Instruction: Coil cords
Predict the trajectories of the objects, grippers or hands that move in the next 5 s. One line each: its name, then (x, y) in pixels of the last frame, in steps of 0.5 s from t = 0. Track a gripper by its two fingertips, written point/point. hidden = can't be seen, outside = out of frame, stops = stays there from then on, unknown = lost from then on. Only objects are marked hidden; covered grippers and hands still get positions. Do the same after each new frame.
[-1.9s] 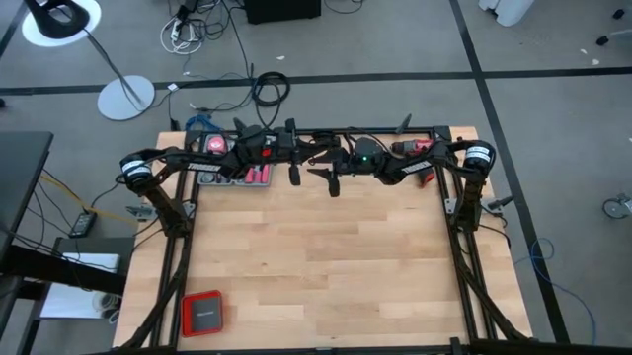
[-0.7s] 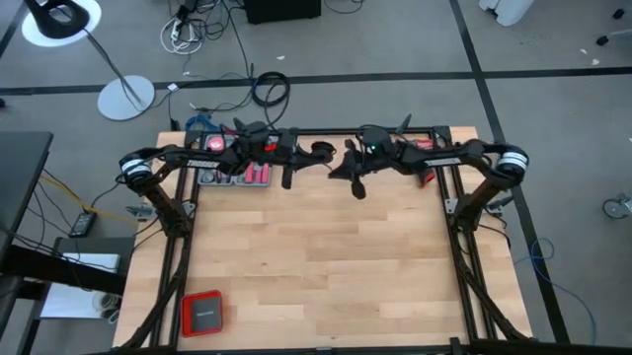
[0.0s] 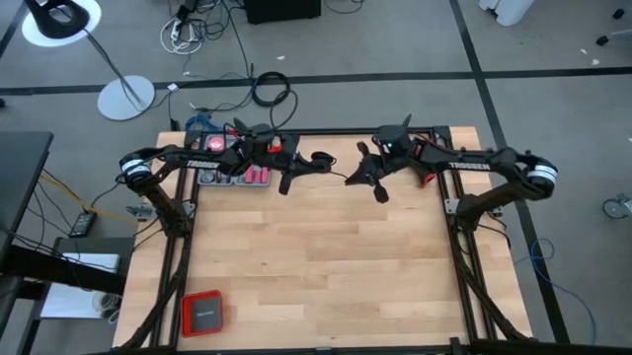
coiled black cord: (323, 160) (324, 164) (324, 167) (325, 180) (328, 198) (331, 214) (334, 216) (335, 217) (336, 219) (337, 216) (338, 209)
robot's left gripper: (318, 170)/(318, 170) (318, 175)/(318, 176) (318, 178)/(318, 179) (319, 192)/(319, 192) (321, 211)/(320, 211) (324, 225)/(324, 225) (327, 224)/(327, 225) (326, 230)/(326, 230) (327, 228)/(327, 229) (332, 219)/(332, 220) (335, 212)/(334, 212)
robot's right gripper: (346, 185)/(346, 184) (346, 179)/(346, 179) (343, 172)/(343, 172) (333, 175)/(333, 174) (322, 199)/(322, 199) (323, 211)/(321, 207) (319, 207)/(317, 202) (319, 206)/(319, 206) (322, 214)/(322, 214) (323, 217)/(323, 217) (333, 223)/(333, 223)

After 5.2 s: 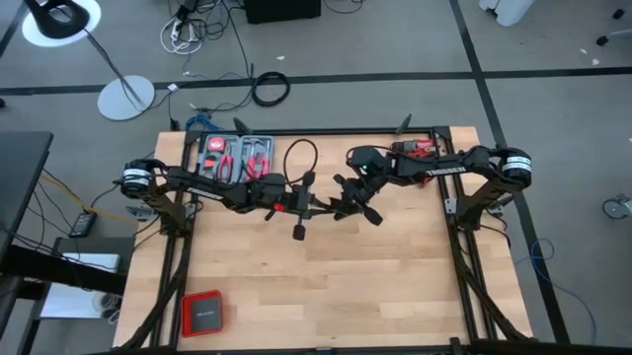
coiled black cord: (339, 206) (337, 206) (334, 210) (333, 216) (332, 223) (332, 228) stops
robot's left gripper: (334, 208)/(334, 209) (332, 212)/(331, 213) (327, 218)/(327, 219) (330, 229)/(330, 229) (332, 230)/(332, 231) (327, 234)/(327, 235) (325, 235)/(325, 236) (326, 233)/(326, 234) (324, 231)/(324, 233) (321, 225)/(322, 229) (308, 231)/(309, 235)
robot's right gripper: (336, 223)/(335, 222) (337, 219)/(334, 215) (344, 229)/(341, 225) (347, 236)/(345, 232) (352, 233)/(351, 229) (344, 227)/(343, 223) (331, 223)/(330, 218) (327, 226)/(326, 222) (328, 223)/(328, 223) stops

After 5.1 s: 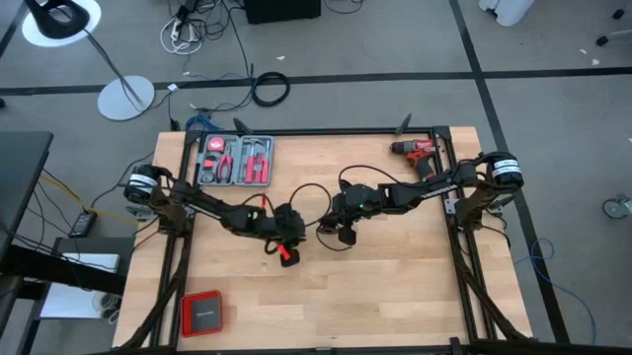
robot's left gripper: (306, 235)/(307, 238) (313, 239)/(314, 242) (314, 232)/(315, 235) (314, 242)/(315, 245) (316, 237)/(318, 239) (317, 236)/(318, 239) (316, 233)/(318, 235) (317, 230)/(319, 232) (317, 232)/(318, 235) (315, 231)/(316, 234) (313, 243)/(315, 250)

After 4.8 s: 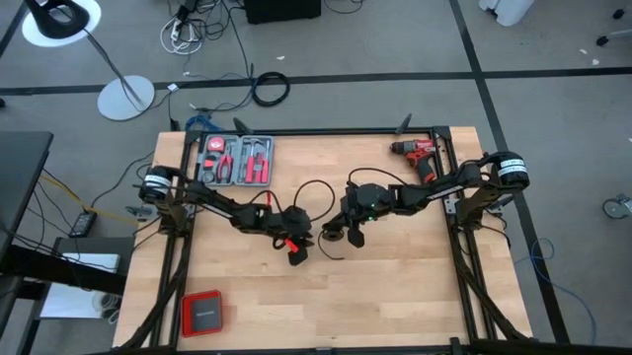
coiled black cord: (333, 236) (334, 233) (333, 231) (331, 232) (329, 230) (329, 226) (329, 223) stops
robot's left gripper: (312, 237)/(314, 244) (320, 252)/(320, 259) (321, 240)/(322, 247) (322, 234)/(323, 241) (325, 228)/(326, 235) (326, 228)/(326, 229) stops
robot's right gripper: (330, 224)/(330, 224) (332, 222)/(332, 222) (331, 220)/(331, 220) (329, 221)/(329, 221) (327, 222)/(327, 222) (327, 225)/(327, 220) (351, 218)/(353, 210) (347, 247)/(346, 240) (338, 246)/(338, 239) (330, 247)/(331, 241) (333, 244)/(333, 243)

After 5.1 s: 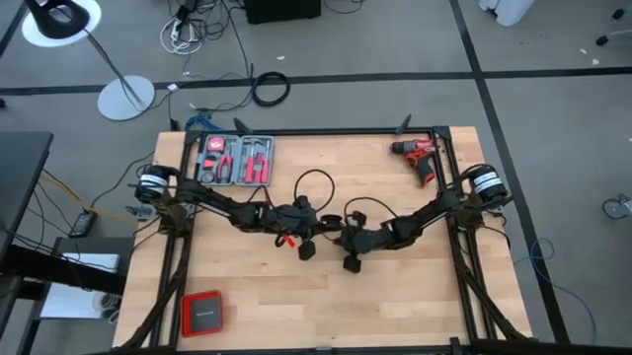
coiled black cord: (331, 222) (330, 224) (329, 225) (332, 231) (335, 237) (338, 240) (341, 238) (344, 236) (346, 232) (343, 224) (339, 225)
robot's left gripper: (328, 229)/(328, 230) (325, 231)/(325, 232) (323, 231)/(323, 231) (324, 231)/(324, 232) (327, 245)/(327, 246) (330, 250)/(330, 250) (336, 245)/(336, 245) (339, 234)/(338, 235) (341, 234)/(341, 235) (338, 223)/(338, 224) (332, 229)/(332, 230)
robot's right gripper: (337, 242)/(337, 242) (354, 237)/(354, 237) (370, 240)/(370, 239) (356, 226)/(356, 226) (337, 226)/(337, 225) (330, 226)/(330, 226) (334, 235)/(334, 235) (341, 235)/(341, 235) (345, 240)/(344, 236) (357, 246)/(357, 244) (359, 236)/(359, 234)

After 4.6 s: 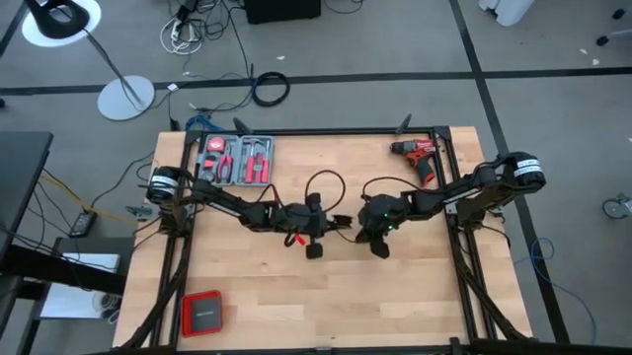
coiled black cord: (342, 222) (338, 226) (335, 230) (333, 231) (332, 231) (332, 231) (332, 232) stops
robot's left gripper: (338, 225)/(338, 226) (332, 231)/(332, 232) (328, 236)/(328, 237) (329, 236)/(329, 237) (329, 235)/(329, 236) (324, 235)/(324, 235) (324, 233)/(324, 236) (313, 229)/(313, 238) (312, 241)/(312, 251) (316, 244)/(317, 254) (317, 242)/(319, 251)
robot's right gripper: (357, 242)/(356, 240) (354, 232)/(354, 229) (344, 228)/(344, 224) (337, 225)/(337, 222) (338, 225)/(338, 222) (332, 228)/(332, 227) (333, 229)/(333, 229) (334, 231)/(334, 231) (334, 228)/(334, 228) stops

